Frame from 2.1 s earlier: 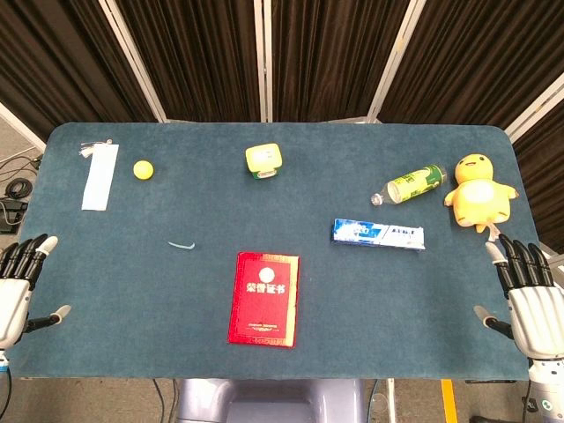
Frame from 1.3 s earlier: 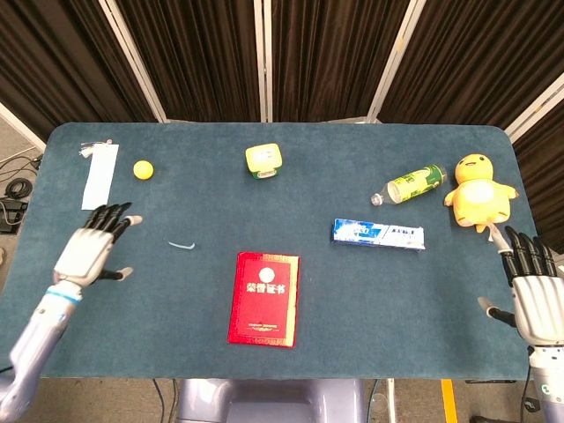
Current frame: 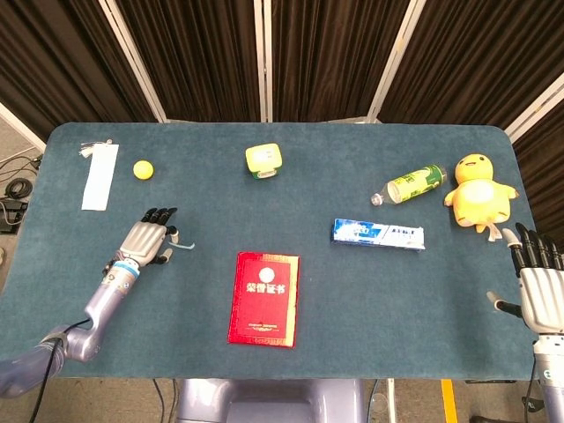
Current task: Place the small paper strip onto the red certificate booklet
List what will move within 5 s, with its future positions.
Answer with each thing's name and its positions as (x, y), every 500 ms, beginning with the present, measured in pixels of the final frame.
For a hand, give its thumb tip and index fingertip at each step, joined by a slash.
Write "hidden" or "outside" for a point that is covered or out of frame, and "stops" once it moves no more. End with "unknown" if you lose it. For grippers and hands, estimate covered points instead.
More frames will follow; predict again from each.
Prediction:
small pale paper strip: (182, 246) (183, 249) (218, 257) (261, 284) (264, 300) stops
left robot hand: (171, 250)/(175, 241) (177, 249)/(180, 244) (211, 253)/(215, 249) (259, 274)/(264, 270) (256, 293)/(264, 289) (227, 281)/(273, 248) (187, 254)/(212, 202) (122, 256)/(123, 190) (95, 272)/(84, 204) (88, 275)/(73, 208) (86, 274)/(70, 207)
right robot hand: (488, 293)/(504, 229) (489, 293)/(505, 229) (491, 291)/(509, 228) (497, 290)/(518, 226) (505, 288)/(529, 225) (500, 286)/(519, 224) (469, 277)/(467, 229) (405, 276)/(384, 247) (332, 293)/(315, 281) (291, 310)/(275, 303) (282, 315)/(265, 309)

